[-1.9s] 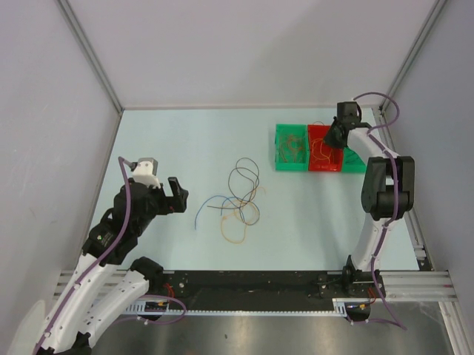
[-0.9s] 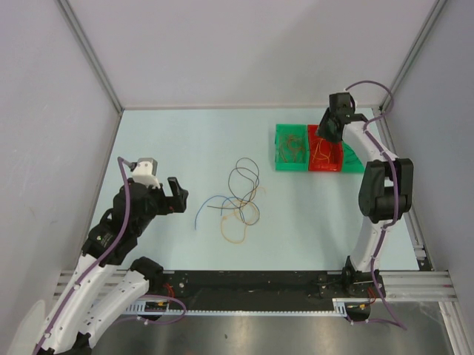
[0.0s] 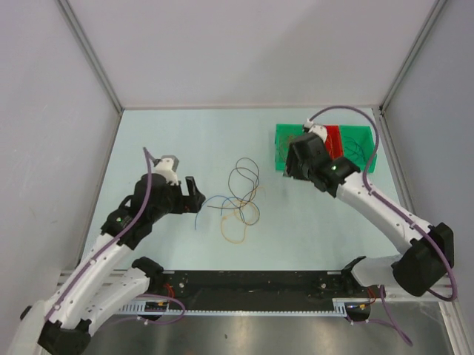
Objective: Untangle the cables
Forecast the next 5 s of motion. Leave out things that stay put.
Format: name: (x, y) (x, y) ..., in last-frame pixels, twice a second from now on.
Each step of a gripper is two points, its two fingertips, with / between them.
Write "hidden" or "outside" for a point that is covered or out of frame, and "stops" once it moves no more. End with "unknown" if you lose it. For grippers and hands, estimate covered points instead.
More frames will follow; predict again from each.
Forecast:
yellow cable: (241, 217) (241, 217) (241, 217) (241, 217) (245, 216) (251, 203) (246, 175) (252, 188) (256, 206) (257, 208) (257, 177)
blue cable: (220, 206) (220, 206) (220, 206) (220, 206) (221, 206) (222, 206) (239, 212) (245, 222) (246, 229) (245, 235) (249, 220)
robot's left gripper: (181, 197)/(204, 197) (223, 221)/(243, 227) (237, 227)/(252, 233) (245, 224)/(254, 228) (247, 226)/(247, 226) (252, 197)/(252, 197) (247, 142)/(247, 142) (249, 167)/(249, 167) (254, 182)/(254, 182) (257, 184)/(257, 184) (232, 189)/(253, 207)
robot's right gripper: (287, 169)/(301, 171) (290, 203)/(303, 206) (295, 205)/(307, 208) (291, 203)/(301, 206) (291, 204)/(300, 207) (291, 203)/(300, 206) (300, 180)/(311, 183) (289, 166)/(300, 159) (276, 171)/(283, 155) (264, 175)/(264, 174) (268, 126)/(268, 126)

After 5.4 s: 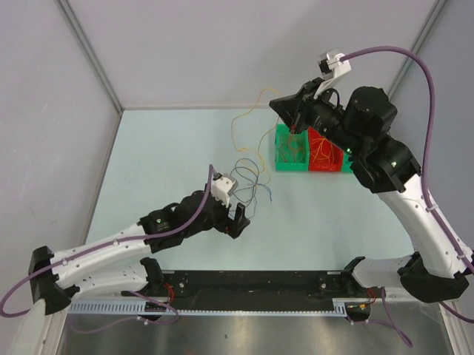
yellow cable: (257, 133) (262, 136) (277, 131) (326, 120) (349, 120) (342, 119) (341, 119) (334, 126) (328, 134) (326, 137) (324, 141)
blue cable: (254, 194) (262, 202) (239, 191) (190, 177) (178, 191) (177, 194) (174, 194) (172, 192) stops
robot's left gripper: (229, 207)/(249, 221) (247, 209)/(261, 217) (248, 198)/(248, 198) (181, 180)/(181, 180) (178, 195)/(178, 195) (177, 195)/(177, 195) (174, 194)/(174, 194) (171, 193)/(171, 193) stops
robot's right gripper: (271, 102)/(271, 102) (275, 102)/(275, 102) (292, 99)/(292, 99) (365, 86)/(365, 86) (384, 91)/(384, 91) (363, 92)/(363, 92) (360, 88)/(360, 88) (352, 100)/(352, 100) (346, 109)/(346, 109) (336, 123)/(336, 123) (330, 136)/(330, 136)

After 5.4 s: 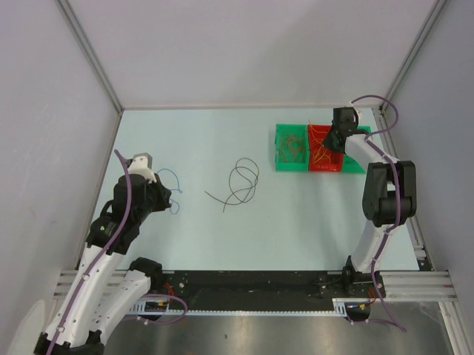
blue cable: (171, 189) (172, 189) (171, 189) (174, 190) (192, 191) (243, 192) (249, 200) (256, 206) (257, 206) (261, 205) (263, 203)
robot's left gripper: (169, 191)/(169, 191) (169, 191)/(169, 191) (168, 191)/(168, 191) (171, 191)/(171, 191) (192, 194)/(192, 194) (244, 199)/(244, 199) (253, 206)/(253, 206) (262, 217)/(262, 217) (263, 208)/(263, 208) stops
robot's right gripper: (328, 146)/(328, 146) (333, 149)/(333, 149) (334, 131)/(346, 138) (326, 132)/(340, 138) (320, 157)/(334, 163) (320, 162)/(334, 168) (318, 162)/(332, 168) (299, 167)/(311, 168) (278, 184)/(284, 179) (259, 188)/(267, 182) (261, 183)/(268, 179)

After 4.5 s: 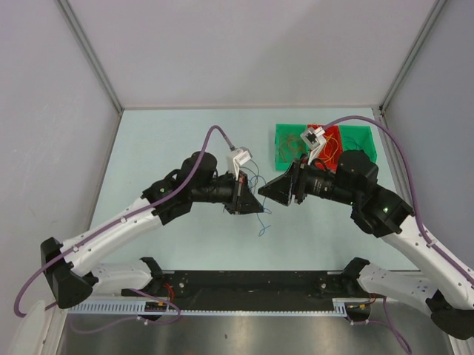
blue cable: (261, 206) (264, 203) (261, 203) (262, 200) (266, 186) (289, 156) (303, 121) (320, 104) (362, 104) (366, 123) (363, 121)
robot's left gripper: (263, 209)/(263, 209) (264, 210)/(264, 210) (262, 210)/(262, 210) (262, 208)/(262, 208) (248, 202)/(265, 213) (210, 201)/(233, 212) (198, 200)/(222, 211) stops
robot's right gripper: (259, 189)/(267, 184) (261, 183)/(269, 179) (268, 182)/(278, 176) (258, 185)/(267, 182) (265, 180)/(265, 180) (295, 144)/(295, 144) (307, 109)/(307, 109) (327, 80)/(327, 80) (372, 86)/(372, 86) (377, 105)/(377, 105) (366, 118)/(366, 118)

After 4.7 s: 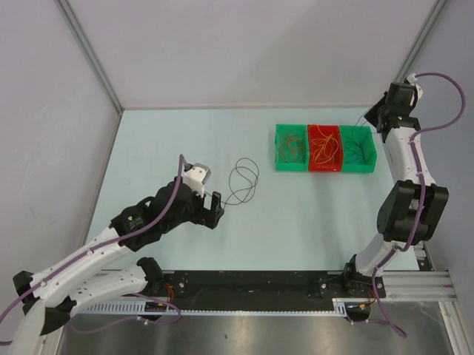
blue cable: (363, 129) (364, 115) (361, 105) (361, 104) (369, 102) (374, 102) (372, 109) (365, 111) (357, 110) (358, 102) (360, 110)
robot's right gripper: (371, 116)/(371, 116) (365, 111)/(365, 111) (374, 85)/(374, 85) (377, 91)/(377, 91) (381, 83)/(381, 83) (389, 80)/(389, 80) (386, 88)/(386, 88) (374, 109)/(374, 109) (360, 105)/(360, 105) (371, 84)/(371, 84) (373, 101)/(373, 101)

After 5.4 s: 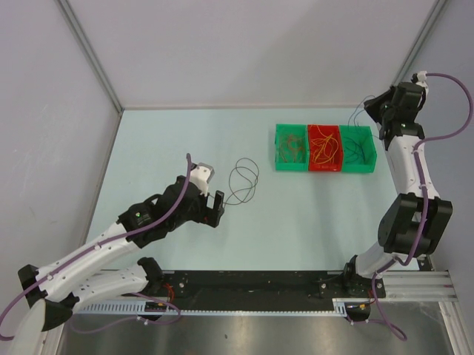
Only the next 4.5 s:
blue cable: (361, 118) (355, 134) (356, 149) stops
dark brown cable: (238, 184) (238, 184) (238, 184) (238, 184) (238, 184) (238, 184) (240, 185) (242, 185) (250, 172) (275, 147)
robot's left gripper: (198, 199)/(223, 210) (198, 199)/(223, 210) (198, 200)/(223, 210) (198, 199)/(222, 209) (212, 200)/(236, 207) (242, 190)/(263, 199) (249, 186)/(262, 193) (251, 190)/(251, 190) (260, 165)/(260, 165) (280, 146)/(280, 146)
robot's right gripper: (367, 103)/(367, 103) (362, 126)/(362, 126) (353, 139)/(356, 143) (364, 112)/(378, 126) (327, 138)/(345, 149) (332, 169)/(352, 182) (330, 174)/(350, 186) (330, 175)/(350, 187) (332, 177)/(351, 190) (338, 178)/(357, 192)

